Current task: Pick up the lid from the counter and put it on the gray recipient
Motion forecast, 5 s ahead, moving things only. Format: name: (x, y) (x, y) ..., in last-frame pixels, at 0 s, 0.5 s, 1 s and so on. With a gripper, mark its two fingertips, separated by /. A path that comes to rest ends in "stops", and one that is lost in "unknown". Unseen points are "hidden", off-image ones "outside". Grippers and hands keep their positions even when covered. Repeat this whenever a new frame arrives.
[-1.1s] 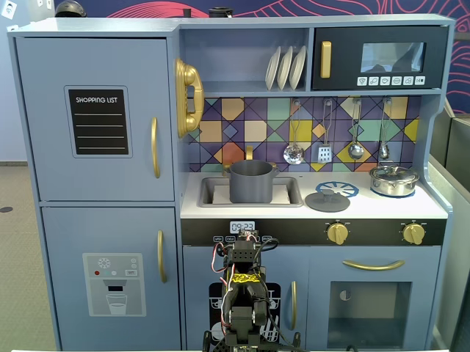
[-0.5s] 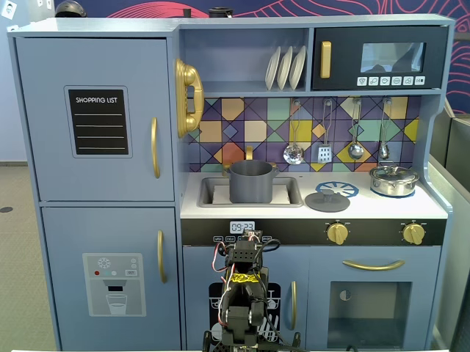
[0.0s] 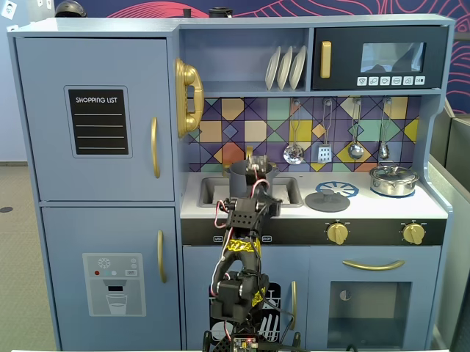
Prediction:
gray pot lid: (328, 201) (328, 201) (328, 201) (328, 201) (328, 201) (330, 201) (316, 181) (288, 155) (270, 159) (253, 164) (253, 164)
black robot gripper: (255, 191)/(261, 191) (278, 193)/(288, 193) (301, 195)/(316, 194) (317, 196)/(336, 195) (324, 195)/(342, 194) (326, 194)/(340, 192) (310, 174)/(324, 172) (281, 149)/(293, 148) (264, 152)/(276, 152) (248, 155)/(258, 155) (247, 157)/(261, 157)

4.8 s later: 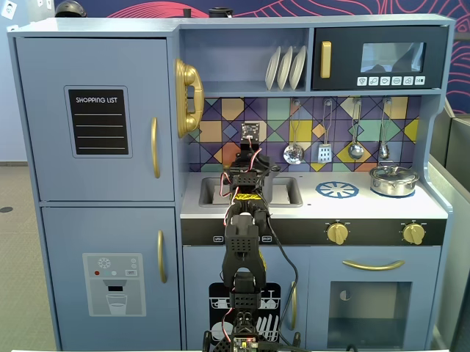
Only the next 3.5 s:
black robot gripper: (248, 155)/(258, 155) (246, 158)/(265, 159) (244, 159)/(268, 161) (243, 185)/(262, 186) (245, 236)/(255, 236) (246, 258)/(252, 258) stops

